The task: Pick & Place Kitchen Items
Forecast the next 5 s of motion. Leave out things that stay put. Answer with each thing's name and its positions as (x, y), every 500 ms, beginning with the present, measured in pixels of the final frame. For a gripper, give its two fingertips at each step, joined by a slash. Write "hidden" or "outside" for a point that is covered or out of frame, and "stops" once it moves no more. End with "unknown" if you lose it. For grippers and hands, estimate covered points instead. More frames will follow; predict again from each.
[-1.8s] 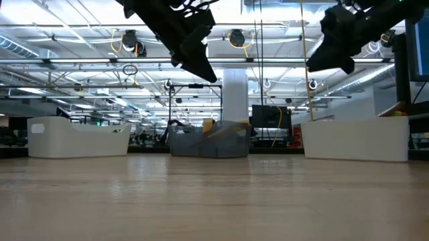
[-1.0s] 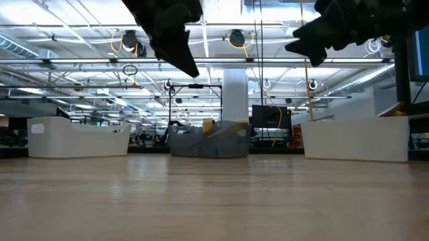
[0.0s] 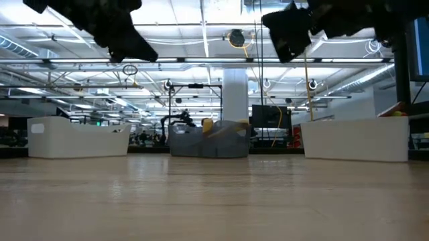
yellow spatula with clear handle: hidden hidden hidden hidden hidden (298, 187) (256, 148) (221, 117) (215, 115) stops
robot's left gripper: (158, 57)/(158, 56) (157, 59)/(156, 58) (154, 64)/(153, 62) (153, 64)/(153, 63) (153, 64)/(153, 63) (153, 64)/(153, 63) (157, 58)/(157, 56) (165, 59)/(165, 58) (182, 88)/(181, 88) (187, 112)/(185, 115) (188, 111)/(188, 112)
robot's right gripper: outside/(269, 22) (293, 28)/(256, 62) (393, 111)/(316, 137) outside outside outside (301, 146)/(299, 146) (257, 126)/(257, 126) (247, 124)/(247, 123) (244, 120)/(243, 120) (243, 120)/(243, 120)

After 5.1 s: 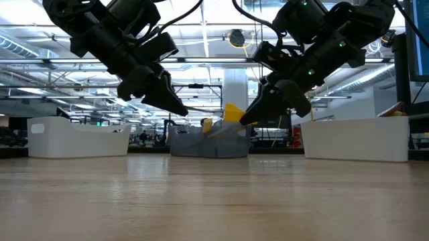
yellow spatula with clear handle: (214, 113) (212, 116) (190, 111) (147, 97) (109, 105) (92, 118) hidden hidden hidden hidden hidden
robot's left gripper: (187, 112)/(187, 112) (184, 115)/(184, 116) (161, 107)/(161, 107) (124, 89)/(124, 89) (83, 96)/(84, 96) (58, 120)/(58, 120) (61, 120)/(68, 122) (66, 120)/(72, 122) (107, 102)/(107, 102) (108, 76)/(108, 76) (97, 59)/(97, 59)
robot's right gripper: (243, 120)/(243, 120) (243, 120)/(242, 117) (242, 120)/(242, 115) (240, 117)/(240, 113) (239, 116)/(239, 113) (239, 116)/(239, 113) (239, 117)/(240, 113) (237, 114)/(238, 112) (234, 92)/(234, 92) (251, 59)/(251, 59) (277, 41)/(277, 41)

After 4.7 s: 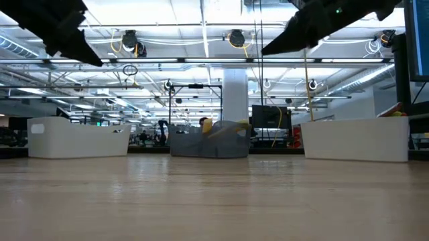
robot's left gripper: (103, 65)/(103, 65) (93, 59)/(93, 59) (101, 64)/(101, 64) (110, 62)/(111, 62) (113, 65)/(113, 65) (113, 64)/(113, 63) (112, 74)/(112, 73) (111, 79)/(111, 79) (110, 82)/(109, 82) (103, 56)/(103, 56) (93, 50)/(92, 50)
robot's right gripper: (262, 52)/(262, 52) (291, 38)/(291, 38) (316, 40)/(316, 40) (331, 34)/(331, 34) (335, 46)/(335, 46) (337, 50)/(337, 50) (339, 55)/(339, 55) stops

